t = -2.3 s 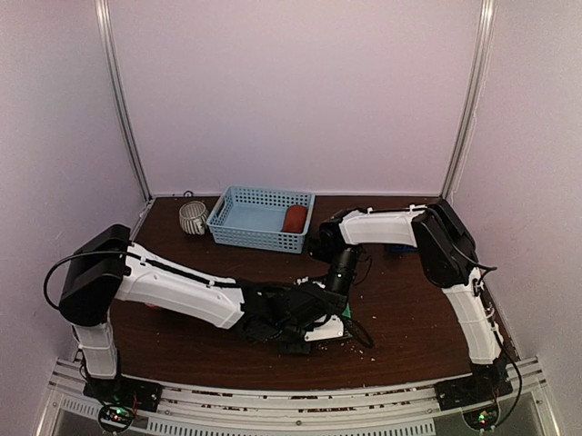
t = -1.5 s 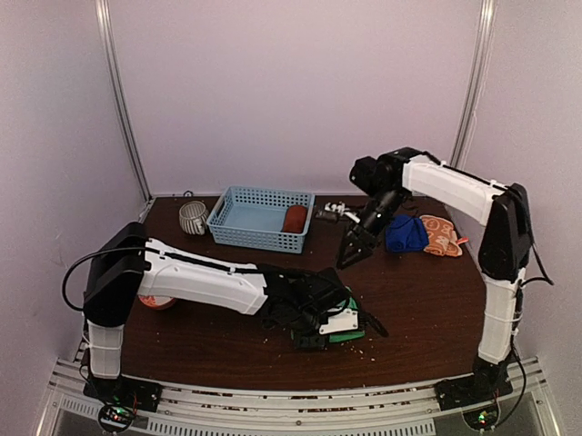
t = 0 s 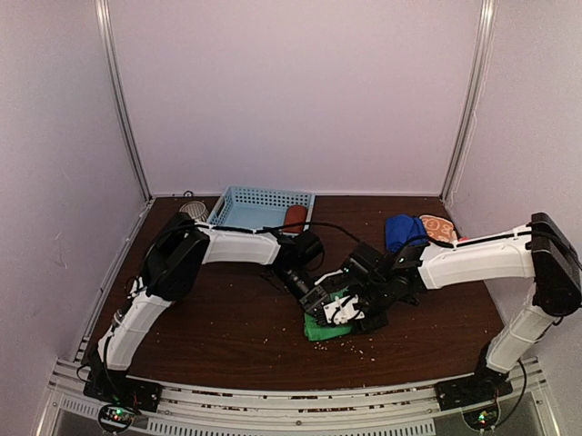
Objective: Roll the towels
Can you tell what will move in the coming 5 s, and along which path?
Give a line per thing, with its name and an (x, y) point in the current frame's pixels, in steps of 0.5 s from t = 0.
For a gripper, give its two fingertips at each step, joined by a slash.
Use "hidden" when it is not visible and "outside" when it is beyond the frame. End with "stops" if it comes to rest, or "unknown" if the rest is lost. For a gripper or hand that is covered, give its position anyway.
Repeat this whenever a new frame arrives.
green towel: (335, 320) (335, 317) (337, 310) (339, 308) (340, 309) (341, 310) (337, 314) (330, 322) (332, 325) (341, 324) (341, 325)
robot's left gripper: (333, 327)/(334, 328) (312, 309)/(318, 315) (291, 270)/(302, 290) (339, 310)/(338, 334) (338, 305)/(336, 325) (342, 309)/(341, 316) (336, 313)/(336, 318) (326, 327)/(326, 331) (331, 327)/(332, 330) (339, 327)/(340, 329) (338, 326)/(339, 328)
robot's right gripper: (352, 331)/(346, 312) (349, 323)/(347, 316) (349, 314)/(348, 311) (351, 317)/(351, 315) (351, 318)/(351, 316) (360, 312)/(358, 307) (377, 306)/(379, 302) (345, 309)/(347, 305) (358, 243)/(363, 234) (382, 257)/(376, 241) (375, 340)/(368, 314)

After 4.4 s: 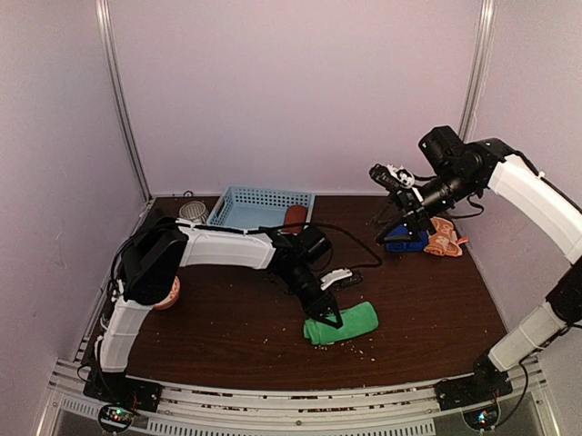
green towel: (341, 324) (341, 325) (338, 325) (334, 325) (330, 321) (328, 320) (327, 325) (327, 327) hidden (324, 322) (316, 269)
robot's left gripper: (338, 326)/(339, 328) (338, 326)/(339, 328) (338, 325)/(339, 327) (320, 315)/(328, 326) (270, 269)/(289, 289) (256, 204)/(273, 220) (336, 295)/(337, 327) (337, 311)/(335, 342) (333, 317)/(332, 338) (334, 321)/(333, 332) (323, 272)/(326, 283)
robot's right gripper: (377, 241)/(373, 225) (378, 337)/(370, 314) (365, 338)/(358, 309) (354, 330)/(351, 317) (350, 328)/(347, 317) (350, 326)/(348, 319) (349, 333)/(348, 328) (349, 334)/(348, 329) (348, 333)/(348, 328) (362, 273)/(363, 252) (390, 247)/(402, 236)

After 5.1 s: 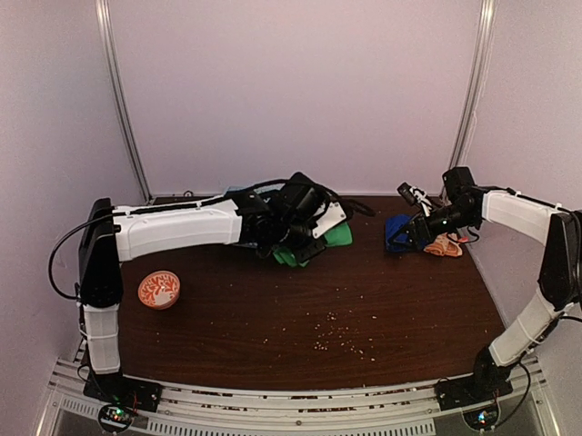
green towel: (313, 244) (263, 193) (257, 213) (272, 213) (275, 214) (279, 215) (278, 217) (276, 218) (277, 218) (283, 219) (284, 219)
robot's left gripper: (314, 234)/(320, 244) (261, 181)/(269, 186) (255, 204)/(262, 209) (265, 212)/(272, 216) (273, 219)/(282, 222) (269, 222)/(287, 228) (266, 219)/(290, 227) (265, 204)/(290, 213) (253, 205)/(268, 207) (264, 213)/(278, 214) (250, 205)/(270, 208)
robot's right gripper: (390, 241)/(402, 230) (389, 239)/(400, 228) (388, 244)/(399, 233) (387, 248)/(398, 238) (386, 252)/(397, 243) (387, 254)/(397, 244) (387, 253)/(397, 244) (387, 253)/(397, 244) (387, 253)/(397, 243) (387, 254)/(396, 245) (387, 250)/(398, 240)

